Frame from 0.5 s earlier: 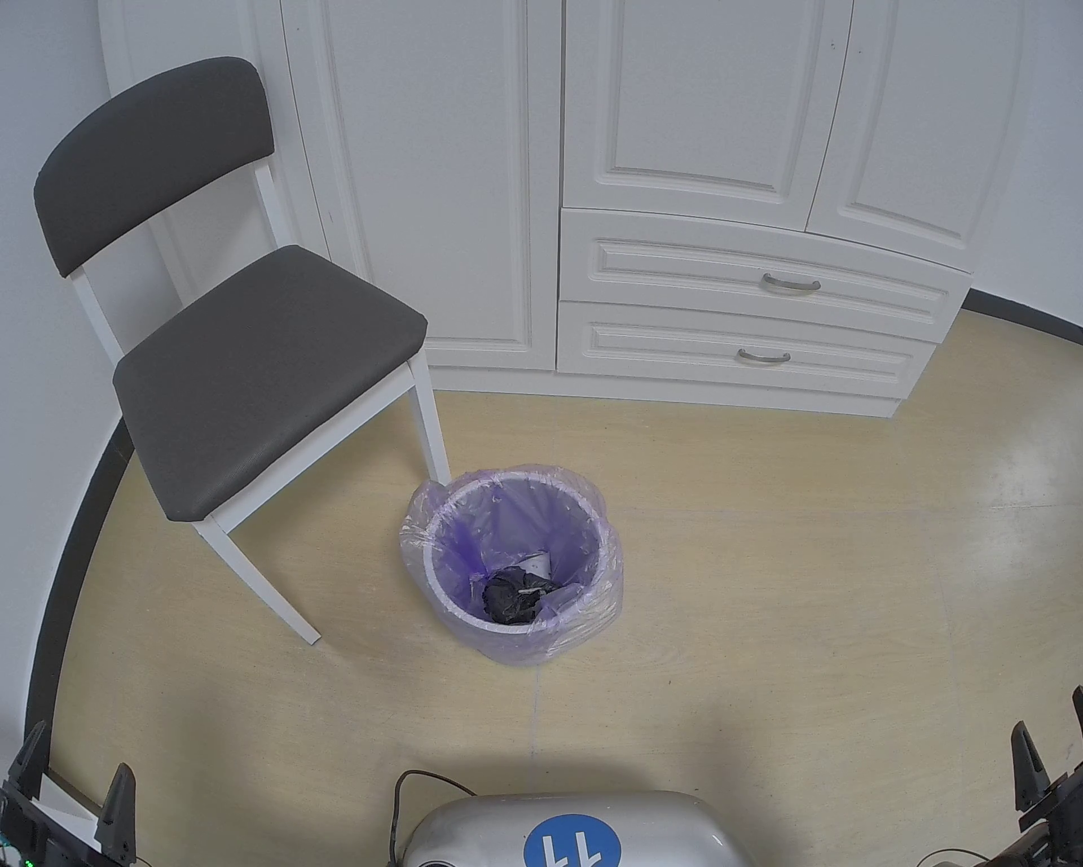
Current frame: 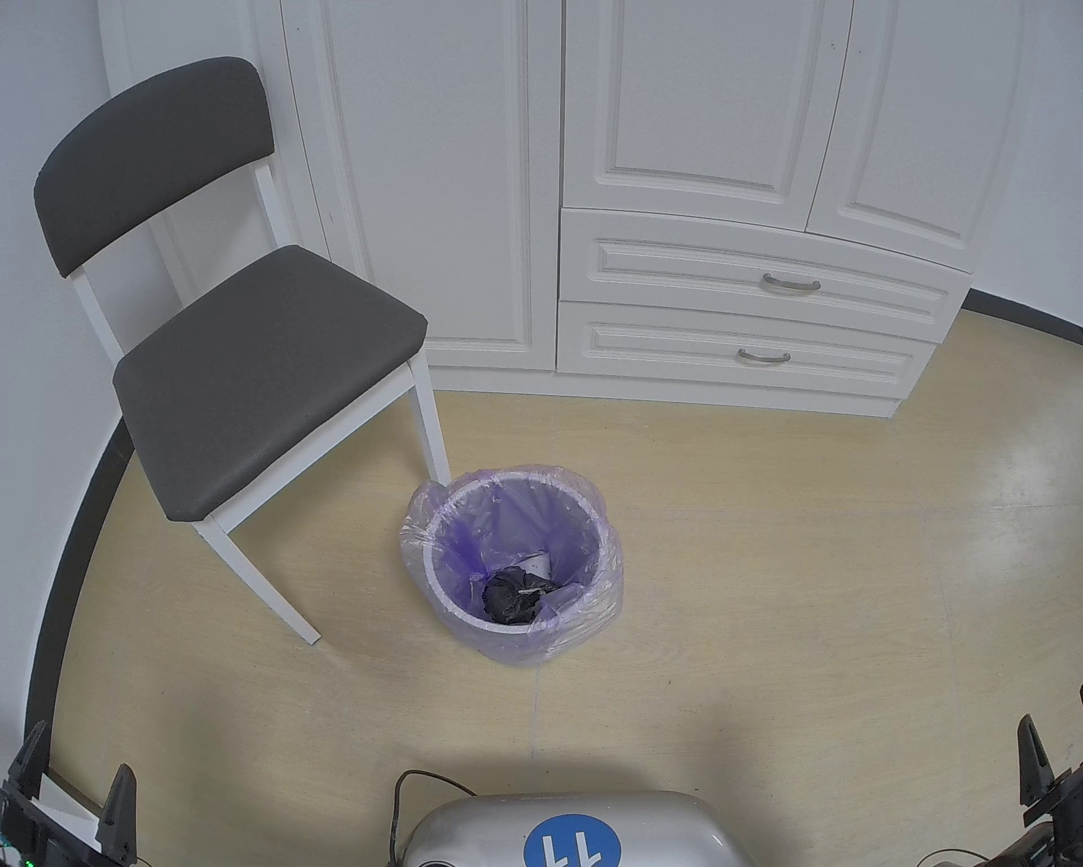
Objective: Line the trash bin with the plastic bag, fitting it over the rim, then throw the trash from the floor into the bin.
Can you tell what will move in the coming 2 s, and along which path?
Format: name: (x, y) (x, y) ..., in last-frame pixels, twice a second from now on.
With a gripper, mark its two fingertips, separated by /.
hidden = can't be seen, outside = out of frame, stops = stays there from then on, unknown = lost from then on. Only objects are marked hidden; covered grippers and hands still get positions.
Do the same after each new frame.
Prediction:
robot's right gripper: (1026, 719)/outside (1008, 738)/(1066, 699) stops

